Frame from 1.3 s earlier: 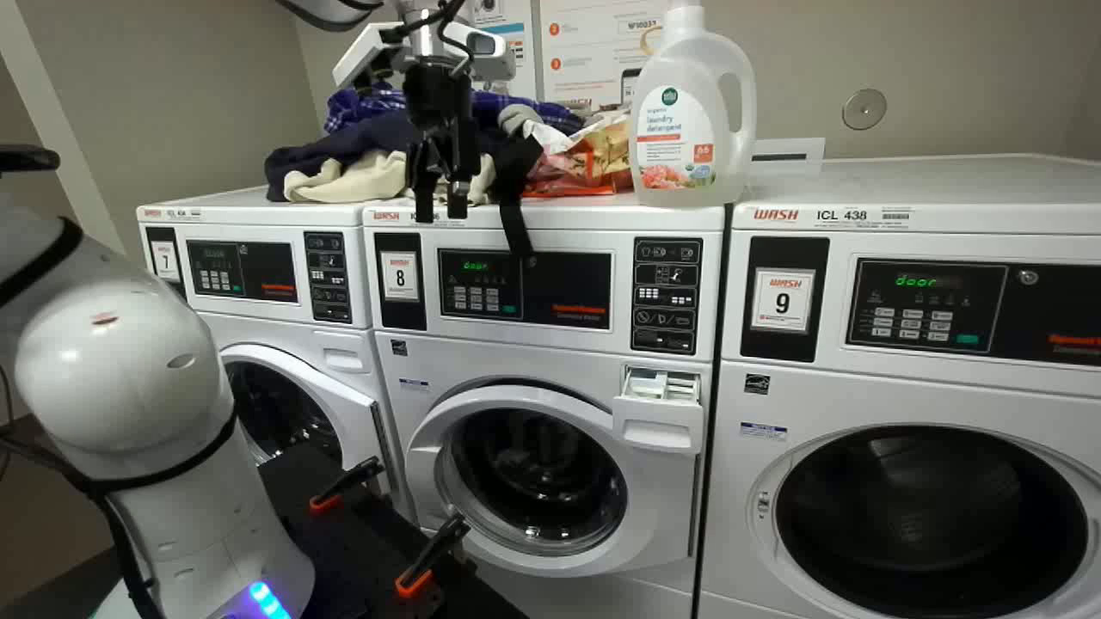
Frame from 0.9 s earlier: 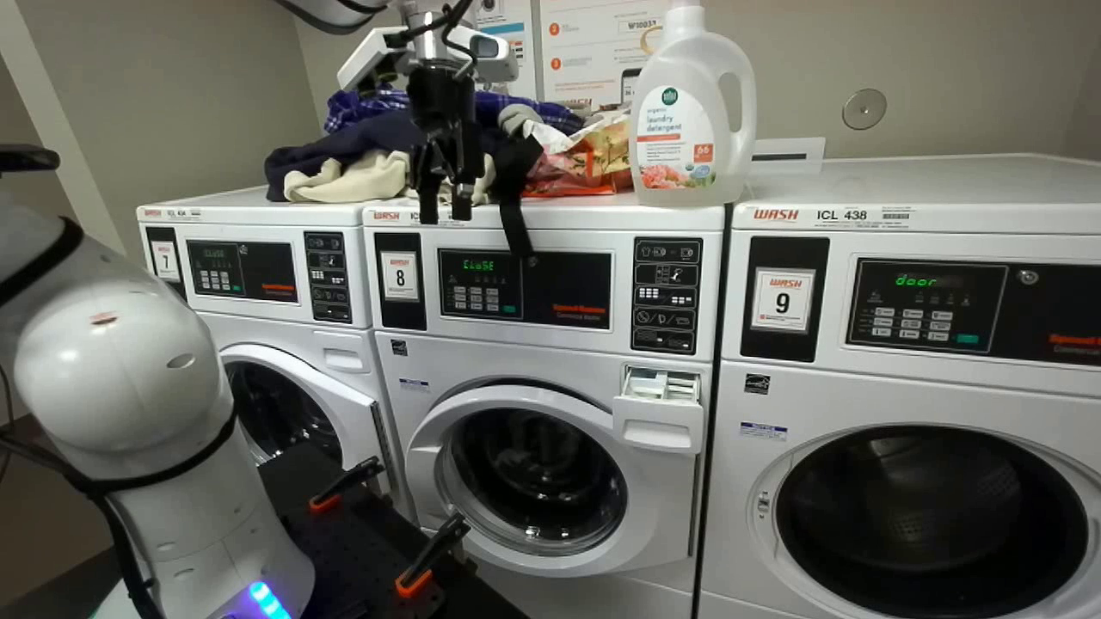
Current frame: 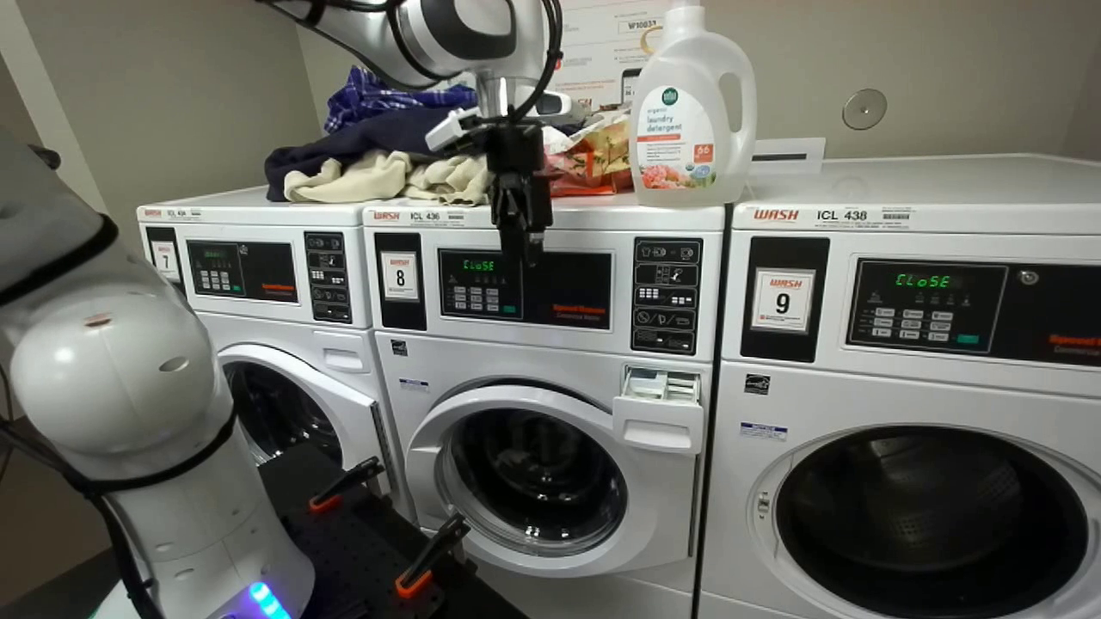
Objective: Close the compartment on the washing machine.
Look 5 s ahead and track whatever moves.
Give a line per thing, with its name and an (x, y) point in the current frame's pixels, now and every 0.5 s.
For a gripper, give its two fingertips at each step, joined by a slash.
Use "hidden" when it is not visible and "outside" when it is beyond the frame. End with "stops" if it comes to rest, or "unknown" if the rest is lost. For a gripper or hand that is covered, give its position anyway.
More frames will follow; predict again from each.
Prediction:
white detergent drawer: (659, 409) (659, 409) (659, 409) (659, 409) (659, 409) (659, 409) (659, 408) (659, 408) (660, 400) (662, 391) (662, 387)
gripper: (536, 261)/(510, 255) (606, 302)/(583, 287) (645, 371)/(628, 347) (659, 397)/(646, 371) (651, 410)/(641, 384) (646, 442)/(643, 415) (642, 489)/(649, 456) (636, 492)/(652, 459) (629, 483)/(648, 451) (622, 454)/(641, 425) (622, 453)/(640, 424)

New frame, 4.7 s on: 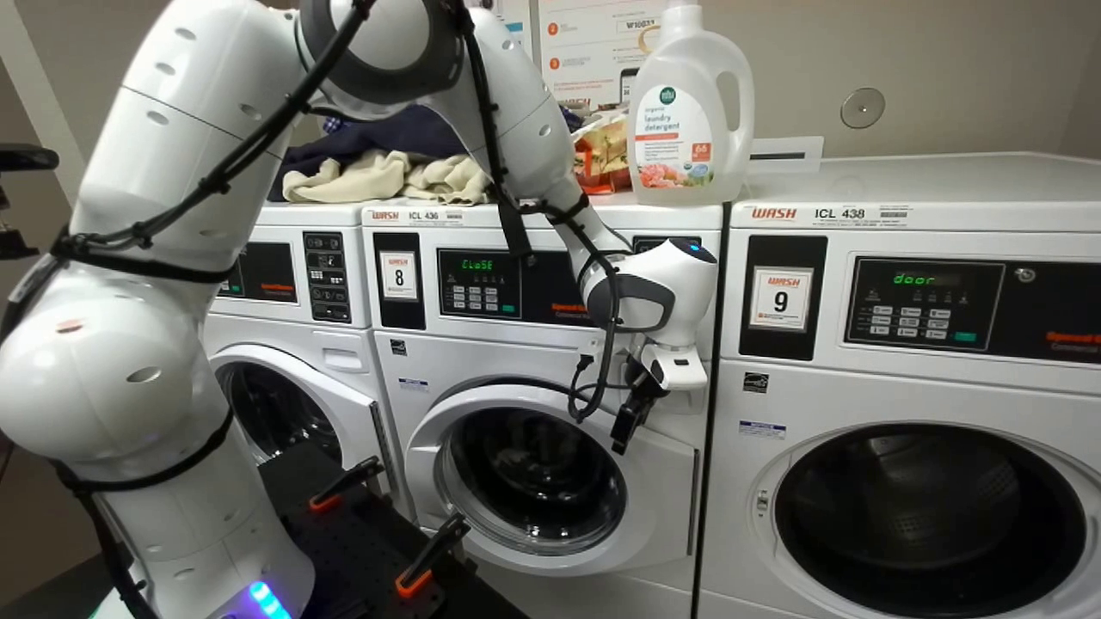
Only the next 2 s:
gripper: (621, 452)/(639, 423) (632, 455)/(649, 425) (669, 476)/(682, 444) (695, 468)/(697, 433) (702, 407)/(681, 378)

